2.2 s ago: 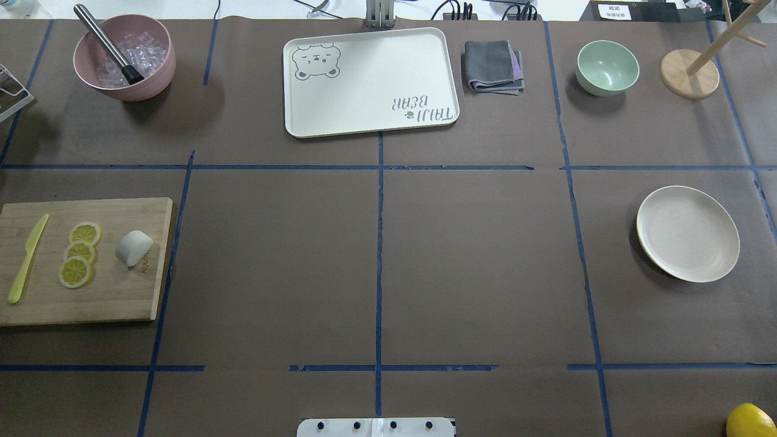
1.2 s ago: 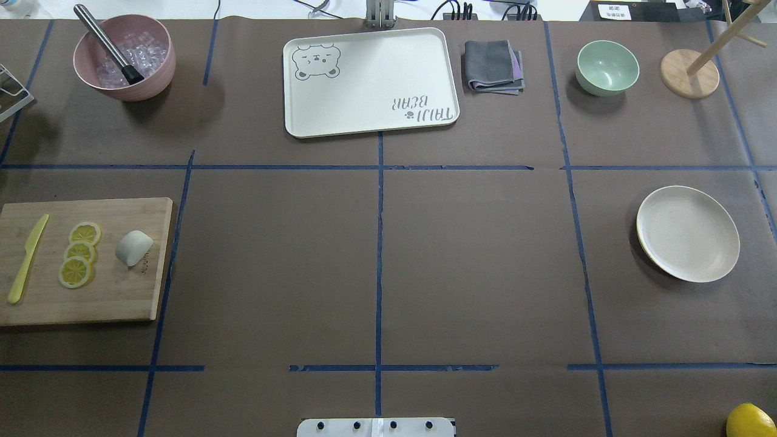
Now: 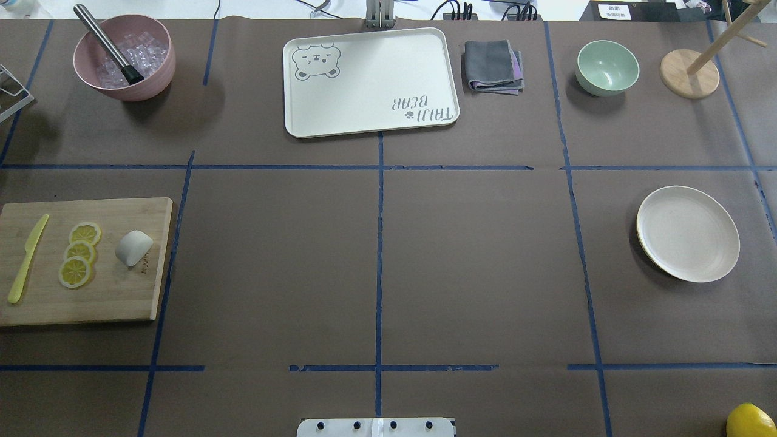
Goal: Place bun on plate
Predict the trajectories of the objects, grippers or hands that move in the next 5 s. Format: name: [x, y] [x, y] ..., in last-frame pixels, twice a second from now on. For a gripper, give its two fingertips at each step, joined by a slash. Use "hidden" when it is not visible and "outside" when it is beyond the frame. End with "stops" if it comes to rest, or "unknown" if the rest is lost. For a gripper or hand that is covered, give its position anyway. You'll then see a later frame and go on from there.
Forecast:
round white plate: [688, 233] [688, 233] [688, 233] [688, 233] [687, 233] [684, 233] [663, 222] [588, 199] [480, 176] [433, 189] [410, 206]
robot's right gripper: outside outside [734, 232]/outside [717, 224]/[758, 228] [707, 227]/[746, 232] [711, 231]/[730, 233] [709, 227]/[712, 228] [635, 191]/[637, 192] [516, 193]/[518, 194] [448, 224]/[450, 225] [429, 239]/[431, 240]

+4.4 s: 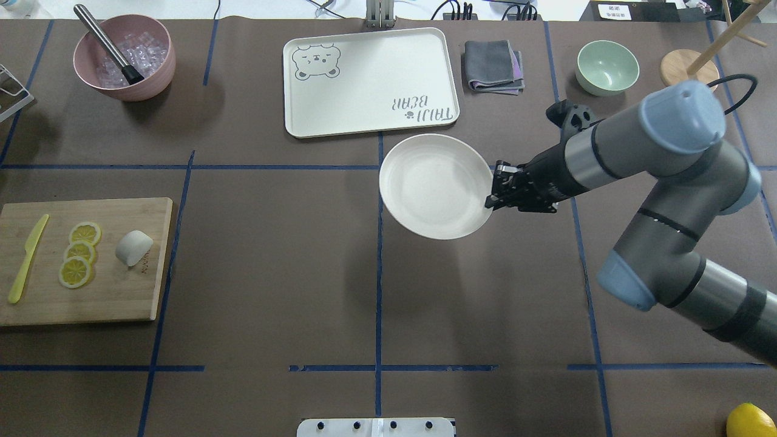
round white plate: [437, 186] [414, 203] [390, 221] [379, 229] stops
robot's left gripper: outside outside outside outside [10, 203]/[52, 203] [54, 226]/[96, 231] [101, 244]/[141, 254] [115, 243]/[152, 259] [118, 243]/[153, 262] [120, 245]/[154, 262] [124, 247]/[152, 261]
robot's right gripper: [457, 220]/[459, 221] [430, 237]/[432, 238] [422, 238]/[431, 242] [437, 192]/[477, 214] [587, 151]/[629, 174] [723, 177]/[767, 188] [752, 187]/outside stops

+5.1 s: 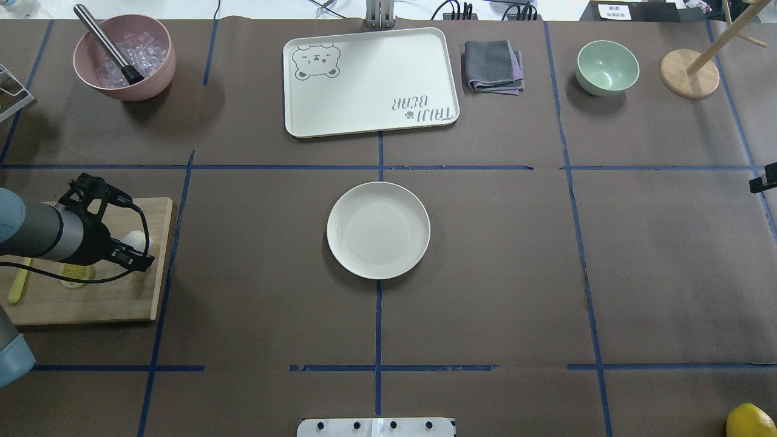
white bun: [134, 248] [135, 247] [138, 243] [175, 227] [214, 212] hidden hidden hidden hidden hidden hidden
robot's left gripper: [125, 247]/[152, 261] [123, 246]/[149, 259] [131, 247]/[144, 253] [157, 231]/[166, 234] [260, 232]/[272, 232] [351, 246]/[363, 245] [381, 235]/[393, 233] [381, 236]/[393, 234] [378, 238]/[394, 236] [371, 240]/[398, 236] [349, 235]/[396, 231]

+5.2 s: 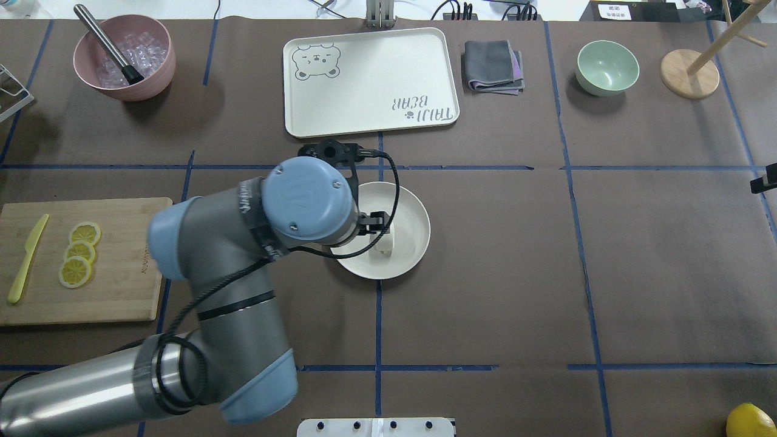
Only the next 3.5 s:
robot's left gripper: [311, 226]/[363, 227] [181, 192]/[234, 204] [60, 148]/[108, 162] outside outside outside outside outside
robot's right gripper: [754, 188]/outside outside outside outside outside outside outside outside

